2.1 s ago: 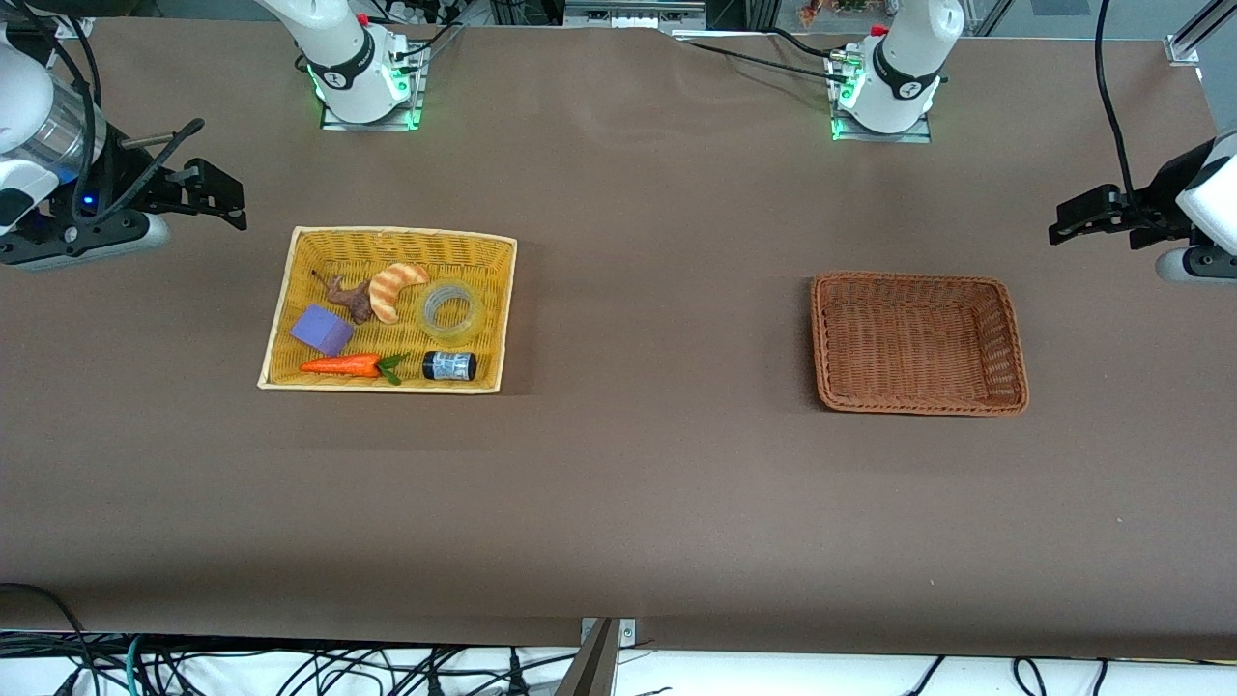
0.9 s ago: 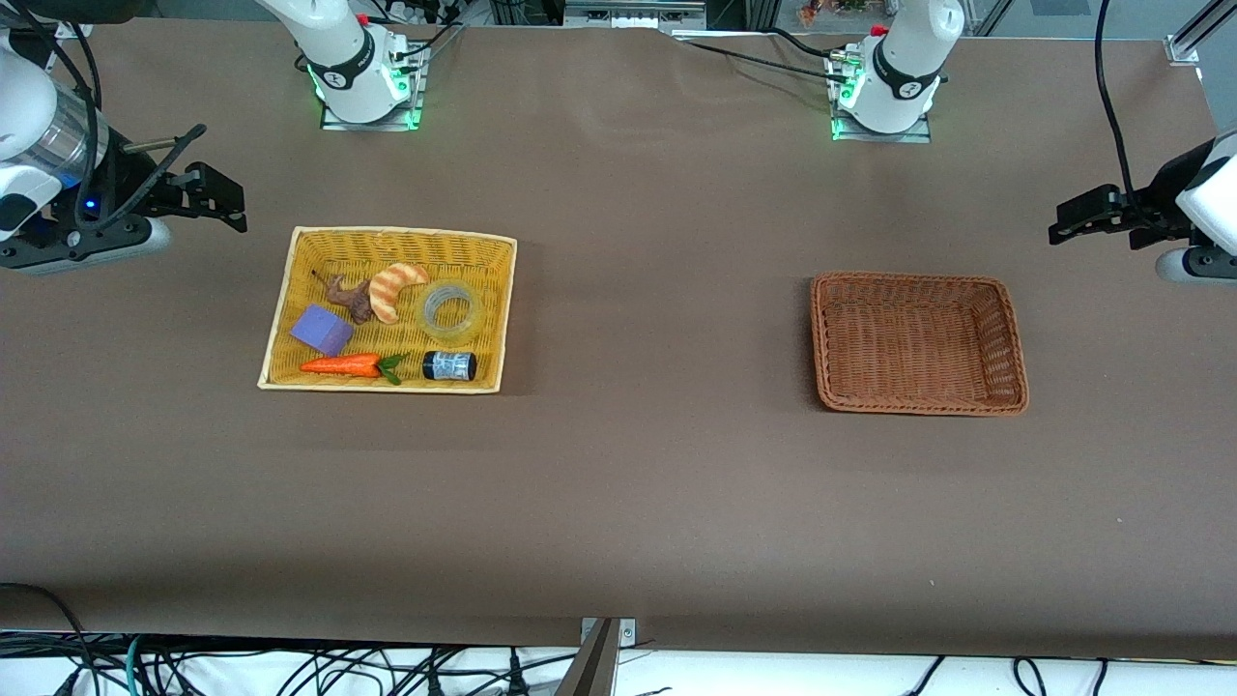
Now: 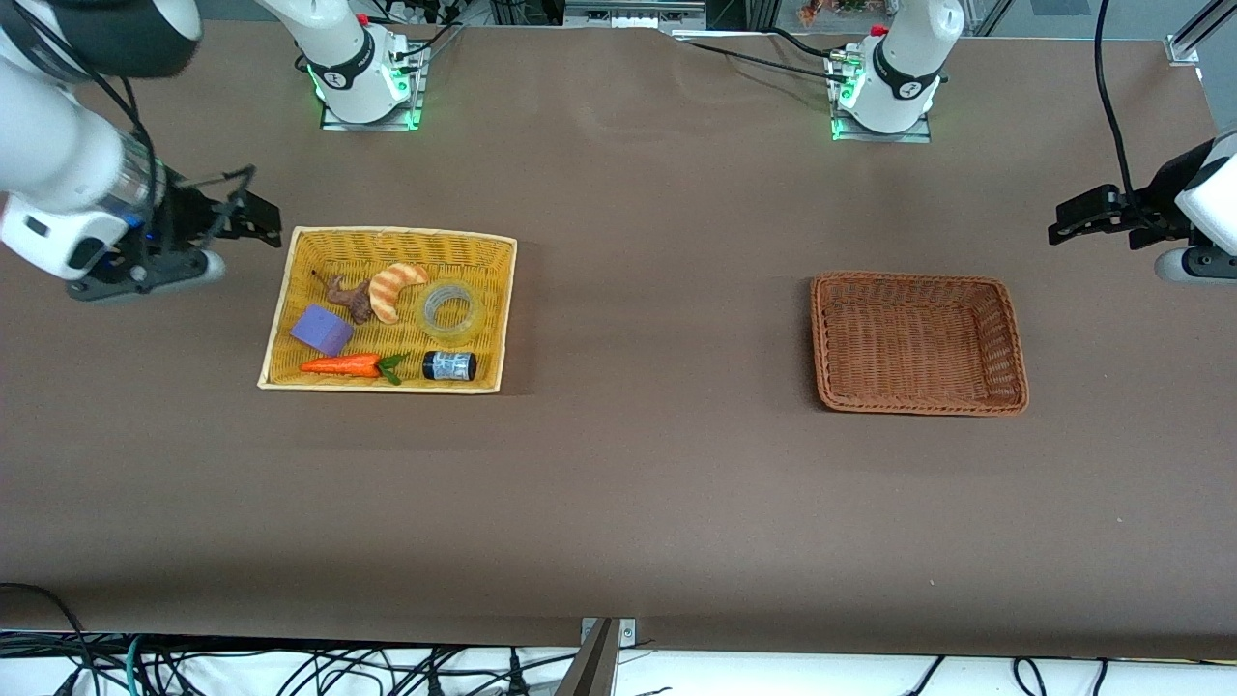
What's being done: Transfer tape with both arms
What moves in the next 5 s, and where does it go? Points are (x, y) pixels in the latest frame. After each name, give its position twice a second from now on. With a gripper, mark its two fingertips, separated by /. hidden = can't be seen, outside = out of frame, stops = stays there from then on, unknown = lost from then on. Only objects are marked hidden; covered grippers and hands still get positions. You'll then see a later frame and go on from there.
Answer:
yellowish tape roll: (450, 309) (450, 309) (450, 309) (450, 309) (450, 310) (451, 314) (450, 317) (446, 320) (433, 319) (441, 296) (482, 262)
robot's left gripper: (1052, 236)/(1127, 241) (1052, 236)/(1126, 241) (1051, 237)/(1126, 242) (1050, 238)/(1124, 243) (1033, 265)/(1104, 270) (1012, 294)/(1079, 298) (987, 325)/(1050, 328) (974, 337)/(1035, 340) (956, 344)/(1015, 347) (942, 341)/(1000, 345) (935, 339)/(993, 344)
robot's right gripper: (205, 259)/(277, 243) (332, 299)/(391, 291) (381, 327)/(433, 322) (406, 335)/(438, 332) (410, 331)/(437, 330) (412, 322)/(449, 321) (426, 323)/(437, 323) (415, 324)/(427, 324) (400, 329)/(413, 327) (368, 299)/(384, 298) (438, 270)/(453, 268)

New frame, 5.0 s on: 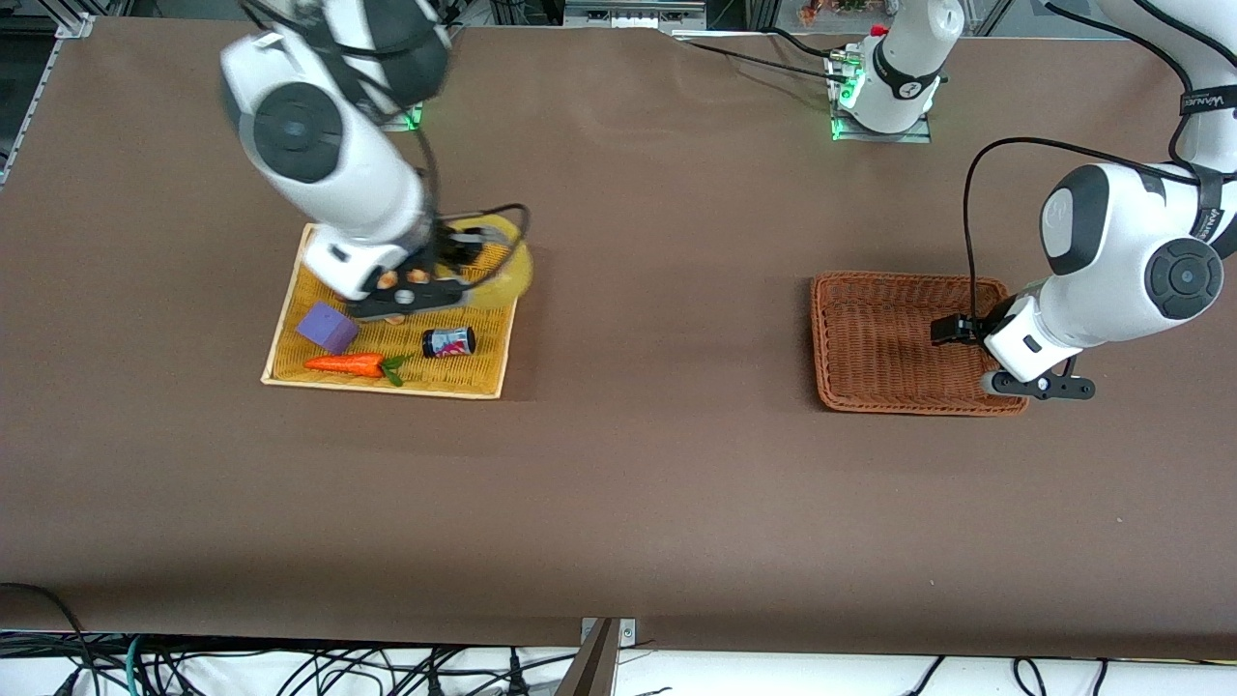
yellowish tape roll: (483, 261) (633, 278) (680, 302) (674, 314) (666, 315) (665, 315) (665, 315) (665, 315) (663, 317) (665, 317) (737, 320)
robot's left gripper: (935, 339)/(993, 344) (912, 338)/(969, 344) (860, 342)/(916, 346) (828, 344)/(882, 346) (810, 342)/(863, 342) (753, 331)/(803, 327) (706, 328)/(754, 320) (691, 324)/(738, 314) (672, 317)/(719, 306) (666, 326)/(709, 323) (683, 332)/(694, 331)
robot's right gripper: (443, 271)/(459, 269) (616, 281)/(629, 281) (649, 304)/(661, 304) (642, 315)/(657, 315) (611, 326)/(661, 328) (483, 331)/(547, 326) (292, 300)/(361, 287) (220, 270)/(289, 255) (214, 273)/(282, 258) (214, 284)/(283, 270) (213, 285)/(282, 271)

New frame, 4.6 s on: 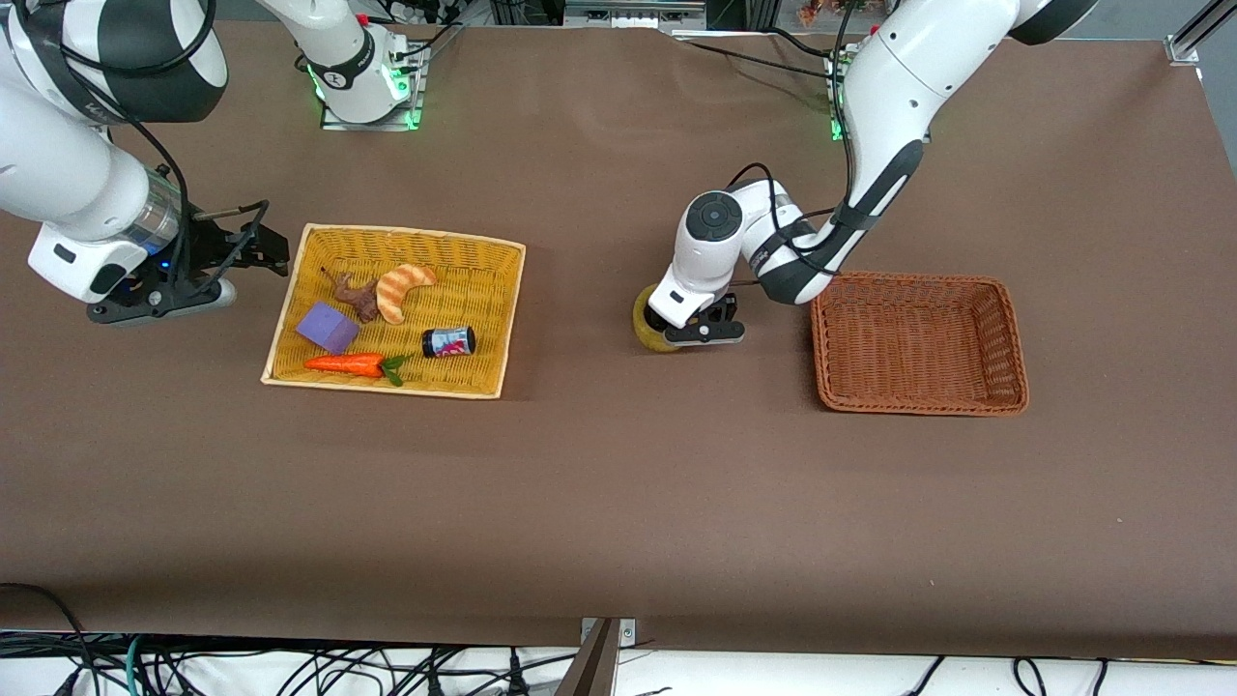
yellowish tape roll: (665, 317) (749, 321) (834, 325) (914, 329) (910, 333) (906, 337) stops
robot's left gripper: (668, 327)/(705, 325) (686, 331)/(697, 330) (769, 320)/(782, 322) (936, 339)/(948, 344) (931, 339)/(943, 344) (922, 345)/(933, 350) (919, 353)/(931, 357) (933, 343)/(969, 358) (993, 303)/(1059, 309) (1054, 218)/(1136, 224) (1030, 207)/(1105, 213)
robot's right gripper: (214, 285)/(283, 271) (212, 284)/(282, 271) (191, 283)/(265, 269) (186, 283)/(260, 270) (186, 283)/(260, 270) (186, 283)/(260, 270) (185, 283)/(258, 270) stops

